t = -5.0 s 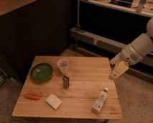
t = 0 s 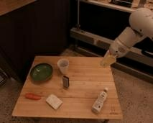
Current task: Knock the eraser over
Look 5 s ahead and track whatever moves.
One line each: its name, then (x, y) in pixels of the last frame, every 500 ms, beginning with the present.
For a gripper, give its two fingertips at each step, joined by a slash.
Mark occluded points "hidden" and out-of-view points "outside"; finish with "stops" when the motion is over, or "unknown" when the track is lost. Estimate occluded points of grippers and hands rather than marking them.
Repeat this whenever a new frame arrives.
robot's right gripper: (101, 66)/(101, 65) (103, 67)/(103, 66) (100, 67)/(100, 65) (98, 67)/(98, 65) (99, 67)/(99, 66) (96, 67)/(96, 66) (93, 68)/(93, 66) (94, 69)/(94, 68) (93, 70)/(93, 69) (90, 71)/(89, 69) (87, 72)/(87, 71)

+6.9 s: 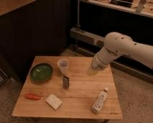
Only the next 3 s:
robot's right gripper: (87, 75)/(87, 72) (89, 75)/(89, 74) (89, 74)/(89, 74) (88, 73)/(88, 72) (84, 72)/(84, 71) (77, 74)/(78, 73) (79, 72)/(80, 71)

